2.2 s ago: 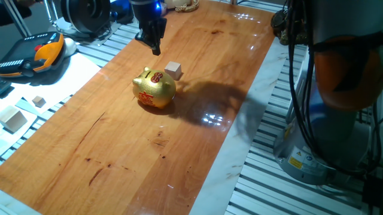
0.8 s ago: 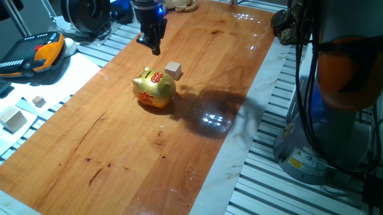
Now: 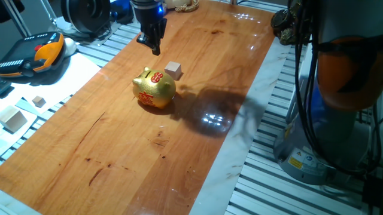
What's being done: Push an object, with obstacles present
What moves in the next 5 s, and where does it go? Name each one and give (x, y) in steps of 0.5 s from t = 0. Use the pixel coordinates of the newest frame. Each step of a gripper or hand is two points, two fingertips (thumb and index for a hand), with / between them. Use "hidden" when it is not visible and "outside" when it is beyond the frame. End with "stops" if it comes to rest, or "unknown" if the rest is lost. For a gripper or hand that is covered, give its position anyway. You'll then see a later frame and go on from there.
hand: outside (28, 4)/(42, 9) (26, 1)/(38, 5) outside outside (31, 0)/(44, 4) (35, 2)/(47, 6) (41, 5)/(51, 9) (44, 4)/(53, 8) stops
gripper: (156, 52)/(156, 52) (156, 52)/(156, 52) (157, 52)/(157, 52) (149, 44)/(149, 44) (156, 38)/(156, 38) (165, 48)/(165, 48) (170, 55)/(170, 55) (175, 61)/(175, 61) (178, 60)/(178, 60) (180, 61)/(180, 61) (182, 60)/(182, 60)

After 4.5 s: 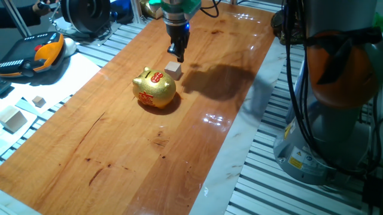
hand: (45, 5)/(55, 9) (46, 6)/(56, 10) (47, 6)/(56, 10) (43, 3)/(53, 7) (26, 0)/(38, 2) (27, 0)/(39, 3) (27, 0)/(39, 3) (28, 1)/(40, 4) (29, 2)/(41, 7) stops
gripper: (180, 61)/(180, 61) (182, 60)/(182, 60) (181, 63)/(181, 63) (182, 62)/(182, 62) (182, 62)/(182, 62) (182, 62)/(182, 62) (181, 63)/(181, 63) (181, 66)/(181, 66) (182, 68)/(182, 68) stops

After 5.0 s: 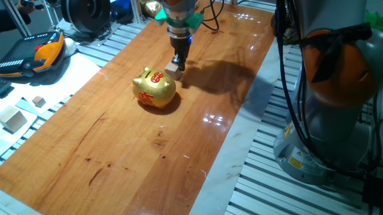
small wooden cube: (173, 70) (172, 70) (169, 70) (166, 69) (163, 68) (160, 68) stops
hand: (29, 2)/(42, 7) (28, 2)/(41, 7) (26, 2)/(39, 6) (25, 1)/(37, 6) (24, 1)/(36, 6) (22, 0)/(34, 4) (21, 0)/(32, 2) (26, 0)/(39, 5) (33, 4)/(45, 9) (35, 6)/(47, 11) (35, 7)/(47, 13)
gripper: (181, 70)/(181, 70) (180, 69)/(180, 69) (177, 68)/(177, 68) (173, 67)/(173, 67) (170, 66)/(170, 66) (165, 64)/(165, 64) (163, 60)/(163, 60) (169, 60)/(169, 60) (169, 60)/(169, 60) (168, 61)/(168, 61) (167, 63)/(167, 63)

